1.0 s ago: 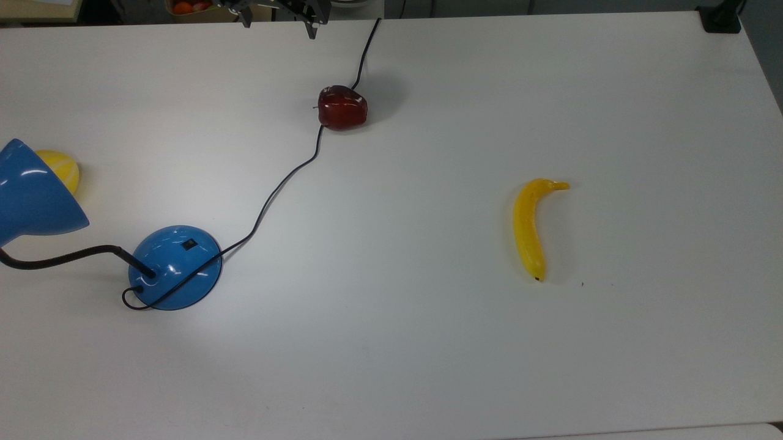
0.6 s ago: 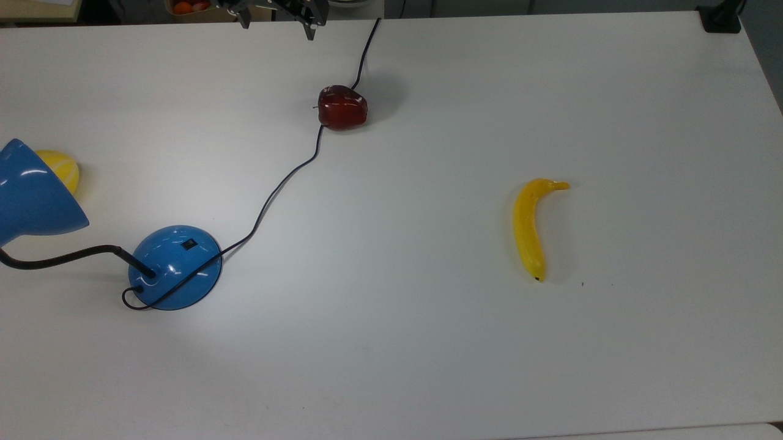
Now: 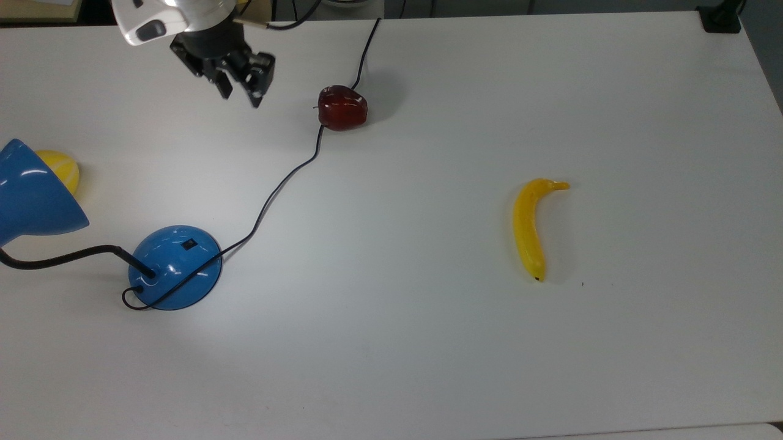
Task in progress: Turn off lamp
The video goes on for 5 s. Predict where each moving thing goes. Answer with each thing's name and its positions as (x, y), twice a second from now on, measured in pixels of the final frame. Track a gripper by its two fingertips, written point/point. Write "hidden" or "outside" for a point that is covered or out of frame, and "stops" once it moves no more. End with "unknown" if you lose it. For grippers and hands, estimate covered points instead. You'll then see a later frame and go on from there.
gripper: (228, 94)/(257, 103) (191, 169)/(191, 169) (159, 211)/(160, 211) (164, 225)/(165, 225) (184, 240)/(184, 240) (189, 243)/(189, 243) (189, 243)/(189, 243) (203, 235)/(203, 235) (204, 227)/(205, 228) (205, 170)/(214, 175) (238, 97)/(291, 112)

